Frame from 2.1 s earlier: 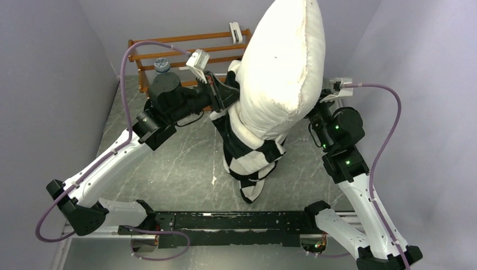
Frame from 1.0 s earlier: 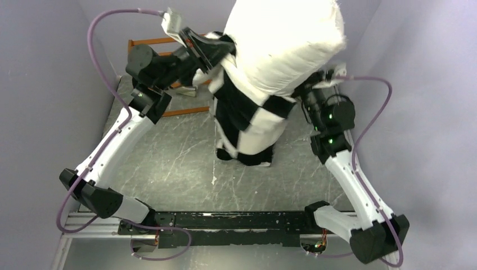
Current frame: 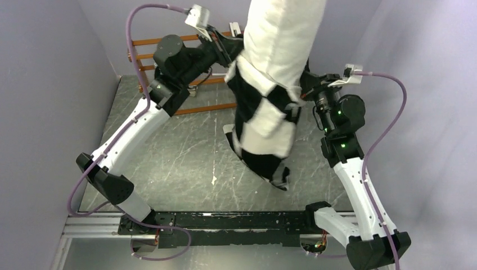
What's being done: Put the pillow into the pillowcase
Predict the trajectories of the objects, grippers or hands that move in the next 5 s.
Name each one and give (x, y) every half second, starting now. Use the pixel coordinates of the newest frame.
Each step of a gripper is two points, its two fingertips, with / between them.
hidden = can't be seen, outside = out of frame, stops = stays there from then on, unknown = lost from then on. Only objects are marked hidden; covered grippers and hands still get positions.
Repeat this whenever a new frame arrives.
white pillow: (279, 49) (268, 42) (265, 43) (262, 47) (269, 52) (268, 49) (240, 42) (269, 45) (265, 39) (265, 39) (270, 39)
black-and-white checkered pillowcase: (266, 117) (240, 116) (249, 117) (257, 119) (267, 120) (272, 119) (258, 117) (261, 116) (236, 107) (243, 112) (254, 102)
robot's left gripper: (250, 42)/(250, 42) (235, 32)/(235, 32) (237, 26)/(237, 26) (232, 32)/(232, 32) (225, 27)/(225, 27) (250, 60)/(250, 60) (213, 27)/(213, 27) (247, 34)/(247, 34) (241, 29)/(241, 29) (262, 45)/(262, 45) (258, 38)/(258, 38)
robot's right gripper: (300, 69)/(301, 69) (293, 46)/(293, 46) (294, 29)/(294, 29) (286, 28)/(286, 28) (307, 48)/(307, 48) (298, 26)/(298, 26) (278, 54)/(278, 54) (288, 39)/(288, 39) (284, 31)/(284, 31) (298, 7)/(298, 7) (280, 13)/(280, 13)

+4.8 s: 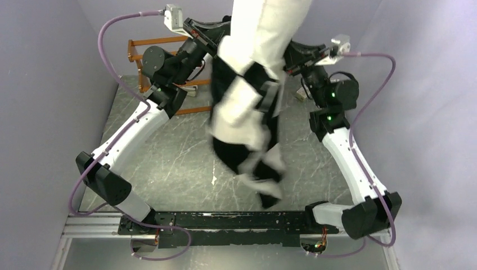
white pillow: (265, 39) (268, 39) (256, 47) (233, 90) (220, 133) (211, 163) (210, 163) (211, 162) (213, 161) stops
black-and-white checkered pillowcase: (248, 116) (265, 99) (286, 102) (298, 119) (289, 139) (288, 142) (288, 142) (286, 143) stops
robot's left gripper: (240, 24)/(240, 24) (238, 20)/(238, 20) (258, 56)/(258, 56) (237, 142)/(245, 150) (182, 144)/(193, 149) (178, 124)/(198, 125) (152, 137)/(170, 131) (175, 146)/(181, 143) (191, 138)/(191, 138) stops
robot's right gripper: (281, 38)/(281, 38) (294, 24)/(294, 24) (295, 8)/(295, 8) (265, 93)/(266, 93) (261, 118)/(261, 118) (247, 133)/(247, 133) (251, 137)/(251, 137) (247, 115)/(253, 114) (227, 104)/(236, 99) (223, 113)/(230, 108) (228, 114)/(230, 113)

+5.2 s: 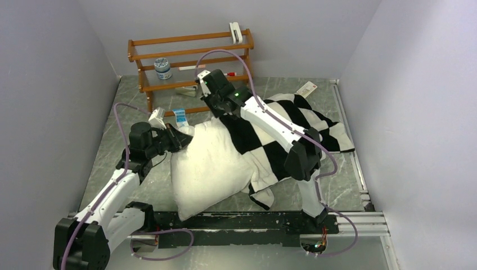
white pillow: (218, 162) (217, 163) (216, 160) (215, 162) (219, 159) (224, 156) (226, 153) (226, 151) stops
robot's left gripper: (194, 139)/(194, 139) (196, 135)/(196, 135) (184, 134)/(195, 129) (168, 152)/(186, 148) (173, 176)/(189, 171) (192, 177)/(202, 169) (202, 165)/(202, 165) (204, 158)/(205, 158) (203, 155)/(209, 152) (190, 156)/(201, 151) (185, 152)/(198, 148)
robot's right gripper: (213, 112)/(214, 112) (196, 120)/(196, 120) (218, 127)/(227, 124) (249, 155)/(260, 152) (252, 170)/(261, 167) (249, 175)/(260, 172) (252, 178)/(252, 178) (231, 179)/(231, 179) (220, 156)/(227, 152) (227, 131)/(235, 127) (231, 126)/(237, 123)

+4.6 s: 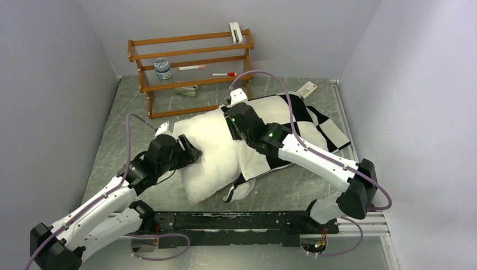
black-and-white checkered pillowcase: (282, 138) (282, 138) (281, 138) (281, 138) (280, 138) (273, 136) (270, 136) (270, 136) (269, 136) (269, 135) (271, 140)
robot's left gripper: (190, 156)/(201, 152) (182, 149)/(195, 145) (180, 149)/(194, 146) (173, 150)/(188, 145) (195, 151)/(195, 151) (201, 148)/(201, 148) (188, 149)/(202, 145) (177, 170)/(193, 165) (200, 181)/(203, 178) (209, 164)/(210, 164) (209, 170)/(212, 169)
robot's right gripper: (233, 126)/(241, 123) (225, 126)/(232, 123) (226, 128)/(232, 124) (234, 124)/(241, 121) (225, 123)/(225, 123) (203, 139)/(203, 139) (225, 145)/(235, 141) (237, 180)/(251, 173) (247, 177)/(251, 175) (224, 168)/(224, 168) (228, 183)/(230, 181)

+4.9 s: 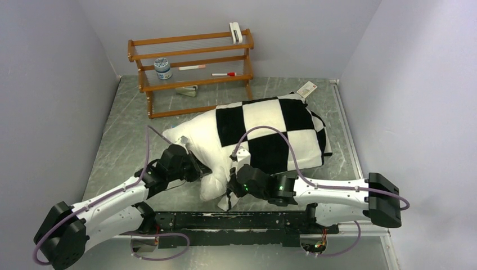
robot's left gripper: (211, 171)/(211, 170) (187, 148)/(201, 142) (172, 142)/(187, 135) (168, 141)/(184, 133) (193, 137)/(193, 137) (205, 135)/(205, 135) (201, 135)/(208, 130) (187, 151)/(202, 146) (188, 170)/(202, 165) (209, 158)/(209, 158) (218, 161)/(218, 161)
robot's right gripper: (228, 184)/(229, 184) (209, 149)/(219, 145) (212, 105)/(223, 101) (210, 102)/(220, 98) (216, 103)/(216, 103) (200, 113)/(200, 113) (203, 111)/(209, 110) (230, 141)/(244, 136) (239, 182)/(255, 173) (238, 169)/(238, 169) (227, 174)/(228, 174)

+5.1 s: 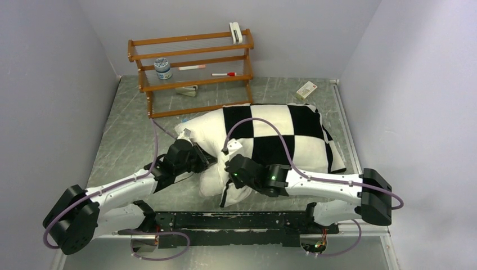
white pillow: (237, 148) (235, 143) (233, 146) (233, 147) (237, 146) (238, 146) (237, 146) (236, 146) (236, 146) (236, 137) (236, 133)
black-and-white checkered pillowcase: (278, 145) (278, 144) (278, 144) (278, 144) (277, 144) (277, 140) (277, 135) (277, 132) stops
robot's left gripper: (216, 161)/(218, 160) (195, 149)/(209, 142) (181, 148)/(196, 141) (181, 140)/(196, 133) (205, 136)/(205, 136) (216, 135)/(216, 135) (196, 147)/(208, 141) (186, 160)/(202, 156) (192, 180)/(204, 174) (215, 166)/(215, 166) (218, 164)/(218, 164)
robot's right gripper: (230, 175)/(231, 174) (215, 144)/(227, 139) (217, 100)/(231, 97) (219, 107)/(229, 102) (210, 101)/(210, 101) (201, 106)/(201, 106) (214, 117)/(226, 114) (237, 159)/(253, 152) (248, 176)/(265, 167) (245, 168)/(245, 168) (236, 176)/(236, 176)

